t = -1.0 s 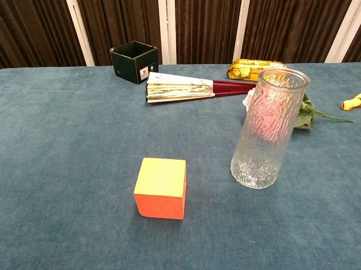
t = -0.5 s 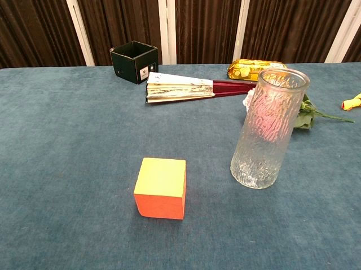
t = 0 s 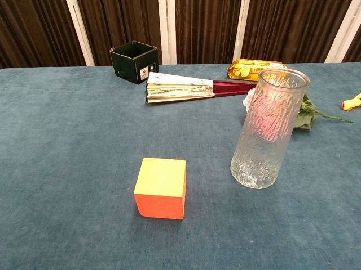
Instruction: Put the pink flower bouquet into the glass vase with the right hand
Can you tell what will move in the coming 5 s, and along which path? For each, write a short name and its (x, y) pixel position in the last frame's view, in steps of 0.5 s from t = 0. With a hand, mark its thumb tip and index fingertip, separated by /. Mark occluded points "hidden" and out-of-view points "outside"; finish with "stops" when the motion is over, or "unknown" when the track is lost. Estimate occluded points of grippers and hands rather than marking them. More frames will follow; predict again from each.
pink flower bouquet: (289, 113) (289, 113) (289, 113) (289, 113) (290, 114) (288, 96) (299, 23) (323, 6) (310, 4) (295, 10) (291, 16)
right robot hand: outside (359, 118)/(336, 62) (300, 114)/(281, 69) (294, 122)/(268, 86) (287, 119)/(267, 96) (287, 99)/(271, 79) outside outside outside outside outside

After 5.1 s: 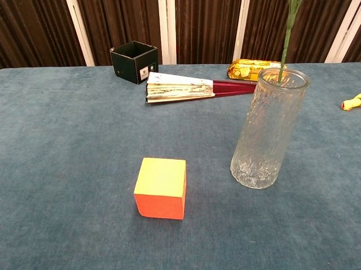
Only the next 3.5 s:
pink flower bouquet: (291, 17) (300, 22) (297, 34) (289, 45) (283, 52) stops
right robot hand: outside outside outside (281, 3)/(293, 7) (336, 24)/(319, 13) outside outside outside

